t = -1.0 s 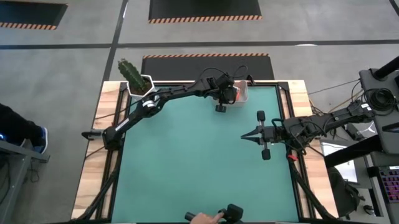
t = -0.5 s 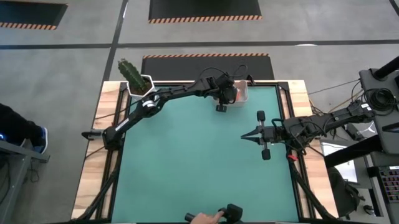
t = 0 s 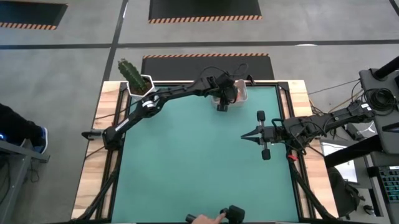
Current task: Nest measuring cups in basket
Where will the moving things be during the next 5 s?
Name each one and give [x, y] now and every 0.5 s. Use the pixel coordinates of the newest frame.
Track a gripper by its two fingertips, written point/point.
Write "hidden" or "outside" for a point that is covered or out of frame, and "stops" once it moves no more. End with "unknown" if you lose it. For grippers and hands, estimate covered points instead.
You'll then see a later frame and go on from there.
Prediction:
robot's left gripper: [232, 93]/[231, 99] [235, 101]/[234, 106] [217, 144]/[217, 144] [195, 163]/[195, 163] [166, 153]/[166, 153] [158, 133]/[158, 133] [155, 128]/[155, 128] [155, 131]/[155, 131] stops
robot's right gripper: [241, 137]/[241, 137] [240, 138]/[240, 138] [240, 141]/[240, 141] [240, 141]/[240, 141] [240, 141]/[240, 141] [238, 133]/[238, 133] [245, 127]/[245, 127] [252, 127]/[252, 127] [251, 125]/[251, 125] stops

